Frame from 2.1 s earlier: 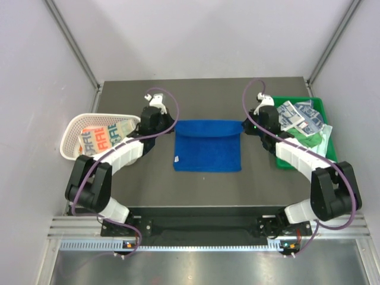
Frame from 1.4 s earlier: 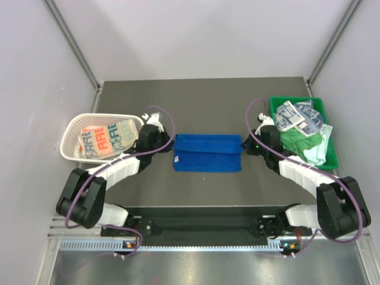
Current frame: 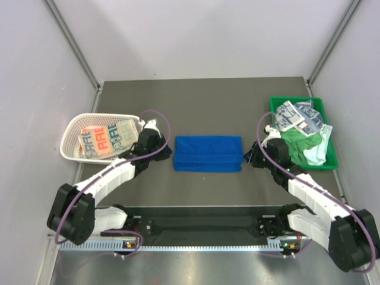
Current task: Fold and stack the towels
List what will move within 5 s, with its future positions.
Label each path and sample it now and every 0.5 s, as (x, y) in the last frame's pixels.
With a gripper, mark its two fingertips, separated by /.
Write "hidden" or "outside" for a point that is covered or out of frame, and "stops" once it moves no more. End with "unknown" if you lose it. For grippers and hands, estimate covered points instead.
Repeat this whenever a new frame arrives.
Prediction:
plain blue towel: (208, 154) (208, 154) (208, 154) (208, 154) (208, 154) (208, 154) (208, 154) (208, 154) (207, 154) (206, 154) (191, 151)
robot's left gripper: (169, 152)/(172, 152) (184, 156)/(186, 155) (182, 163)/(184, 162) (175, 164)/(176, 164) (181, 154)/(183, 154) (177, 165)/(179, 165) (170, 157)/(181, 155) (168, 156)/(181, 153) (174, 156)/(186, 153) (183, 151)/(184, 151) (164, 148)/(164, 148)
robot's right gripper: (244, 156)/(248, 157) (239, 151)/(242, 151) (235, 161)/(238, 161) (234, 164)/(237, 165) (235, 168)/(237, 168) (234, 160)/(237, 160) (232, 163)/(235, 163) (231, 162)/(234, 162) (230, 162)/(233, 162) (229, 163)/(232, 163) (227, 161)/(230, 161)

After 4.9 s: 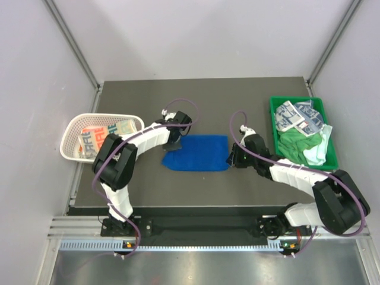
plain blue towel: (197, 153) (156, 143) (126, 136) (116, 134) (112, 138) stops
robot's left gripper: (170, 149)/(170, 149) (134, 130)/(134, 130) (103, 127)/(103, 127) (86, 127)/(86, 127) (81, 135)/(81, 135) (76, 140)/(83, 135) (95, 131)/(104, 125) (117, 143)/(125, 137) (120, 134)/(128, 128) (168, 135)/(177, 133) (179, 143)/(188, 144)
robot's right gripper: (227, 161)/(230, 161) (226, 161)/(229, 161) (225, 161)/(228, 161) (223, 160)/(226, 160) (222, 160)/(225, 160) (222, 160)/(225, 160) (223, 159)/(226, 159) (228, 150)/(232, 150) (244, 130)/(250, 130) (283, 118)/(289, 120) (301, 117)/(308, 121)

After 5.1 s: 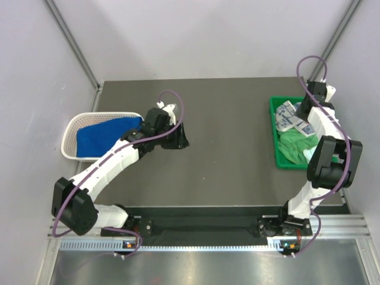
blue and white patterned towel: (299, 117) (299, 117) (299, 117) (295, 111) (273, 104) (233, 118) (231, 123) (228, 128) (226, 131) (226, 130) (218, 124)
robot's left gripper: (179, 144)/(189, 145) (181, 146)/(190, 146) (181, 147)/(190, 148) (181, 147)/(190, 148) (177, 144)/(186, 144) (179, 132)/(190, 132) (188, 130)/(198, 133) (195, 132)/(208, 135) (194, 131)/(206, 133) (195, 131)/(195, 131) (189, 111)/(189, 111)
robot's right gripper: (302, 117)/(310, 121) (302, 121)/(309, 125) (303, 127)/(303, 127) (307, 96)/(307, 96) (261, 70)/(261, 70) (217, 84)/(217, 84) (213, 87)/(213, 87) (211, 90)/(211, 90) (211, 92)/(211, 92) (214, 94)/(214, 94) (232, 91)/(232, 91)

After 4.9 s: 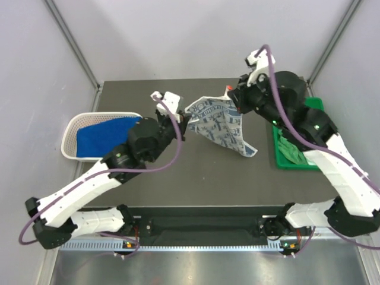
blue and white patterned towel: (221, 123) (194, 132) (197, 132) (201, 132) (201, 140) (200, 146) (200, 147) (200, 148) stops
robot's left gripper: (190, 115)/(190, 115) (187, 94)/(187, 94) (178, 87)/(178, 87) (187, 87)/(187, 87) (186, 107)/(186, 107) (182, 116)/(182, 116) (177, 134)/(178, 135) (175, 144)/(176, 144) (174, 148)/(174, 148) (175, 154)/(176, 154) (172, 157)/(173, 157)
robot's right gripper: (228, 92)/(228, 92) (246, 79)/(246, 79) (218, 77)/(218, 77) (224, 82)/(224, 82) (223, 102)/(223, 102) (220, 117)/(220, 117) (221, 131)/(221, 131) (218, 139)/(218, 139) (217, 140)/(217, 140) (219, 144)/(219, 144) (217, 146)/(217, 146)

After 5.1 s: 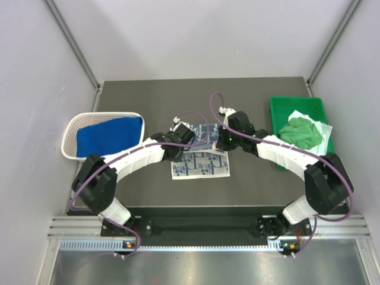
robot's left gripper: (171, 157)/(173, 158) (167, 163)/(174, 165) (172, 171)/(180, 170) (172, 167)/(179, 165) (171, 167)/(179, 164) (172, 167)/(179, 165) (176, 166)/(176, 166) (175, 164)/(175, 164) (175, 165)/(175, 165) (175, 169)/(175, 169) (173, 177)/(173, 177)
robot's right gripper: (217, 146)/(217, 146) (218, 157)/(218, 157) (216, 160)/(216, 160) (216, 160)/(216, 160) (214, 155)/(214, 155) (214, 153)/(214, 153) (214, 153)/(214, 153) (214, 153)/(214, 153) (215, 156)/(215, 156) (218, 162)/(218, 162) (218, 168)/(218, 168)

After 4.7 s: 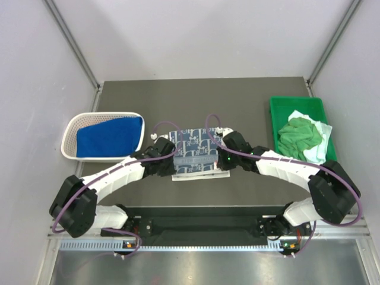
robot's left gripper: (174, 173)/(174, 173) (174, 179)/(175, 179) (174, 144)/(178, 143) (180, 142)/(183, 141) (178, 139)/(181, 138) (174, 138)/(177, 137) (171, 137)/(174, 136) (165, 135)/(168, 134) (165, 133)/(171, 132) (169, 131)/(178, 130) (168, 134)/(176, 133)
robot's right gripper: (218, 165)/(218, 165) (217, 169)/(219, 169) (210, 148)/(218, 146) (210, 145)/(218, 143) (192, 136)/(195, 136) (201, 129)/(202, 130) (208, 129)/(209, 130) (214, 129)/(215, 129) (220, 127)/(222, 127) (223, 128)/(227, 129) (221, 130)/(226, 131)

